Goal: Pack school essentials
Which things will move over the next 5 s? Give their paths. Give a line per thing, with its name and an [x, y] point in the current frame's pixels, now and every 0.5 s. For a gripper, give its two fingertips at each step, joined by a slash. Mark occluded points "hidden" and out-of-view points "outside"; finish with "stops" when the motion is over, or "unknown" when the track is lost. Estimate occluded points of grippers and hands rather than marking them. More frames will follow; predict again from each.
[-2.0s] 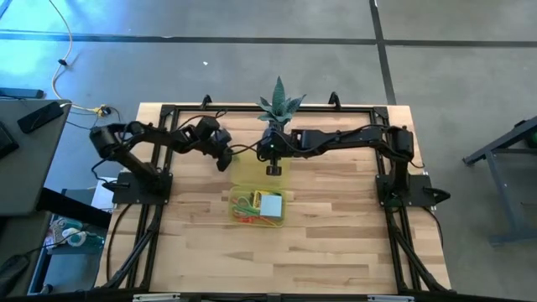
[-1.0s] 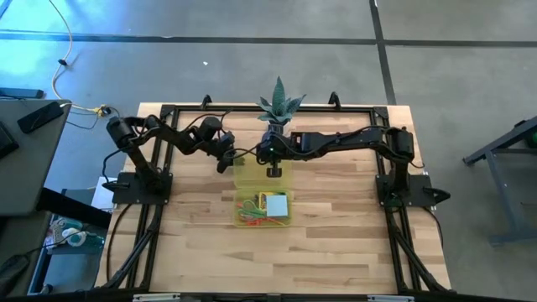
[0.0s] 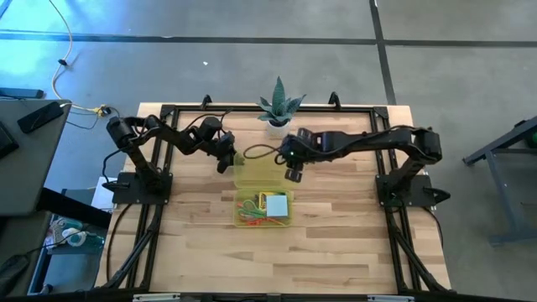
robot's right gripper: [286, 160]/[289, 152] [293, 181]/[297, 174] [288, 202]/[292, 196] [277, 210]/[281, 204] [266, 216]/[270, 211] [262, 216]/[265, 209] [267, 239]/[270, 233] [270, 237]/[274, 231] [268, 226]/[272, 221] [269, 220]/[274, 216] [269, 218]/[274, 214]

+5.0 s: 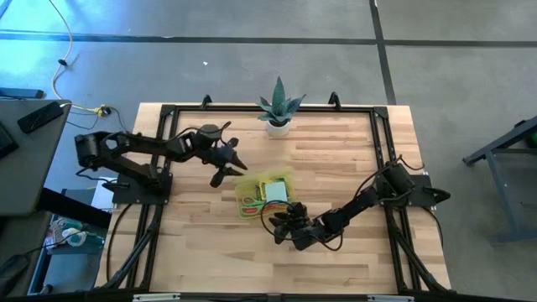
robot's left gripper: [247, 170]/[245, 175] [245, 185]/[243, 191] [243, 186]/[241, 191] [245, 178]/[243, 184] [244, 175]/[243, 180] [244, 171]/[243, 177] [244, 167]/[244, 173] [244, 167]/[244, 173] [244, 159]/[244, 165] [237, 156]/[237, 162] [232, 162]/[232, 168]
robot's right gripper: [269, 218]/[274, 214] [269, 216]/[274, 212] [269, 223]/[273, 218] [265, 208]/[269, 201] [268, 191]/[273, 185] [273, 190]/[278, 184] [274, 193]/[279, 188] [275, 192]/[280, 186] [280, 177]/[284, 170] [299, 166]/[303, 157] [310, 161]/[314, 154]

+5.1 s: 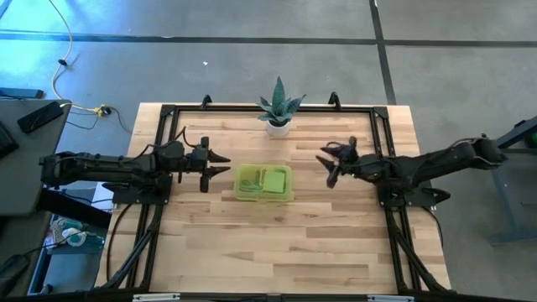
robot's left gripper: [231, 161]/[231, 167] [228, 158]/[228, 164] [221, 146]/[222, 151] [216, 146]/[216, 148] [215, 152]/[215, 152] [212, 159]/[212, 159] [212, 167]/[212, 167] stops
robot's right gripper: [314, 157]/[318, 150] [327, 153]/[331, 147] [334, 155]/[337, 149] stops

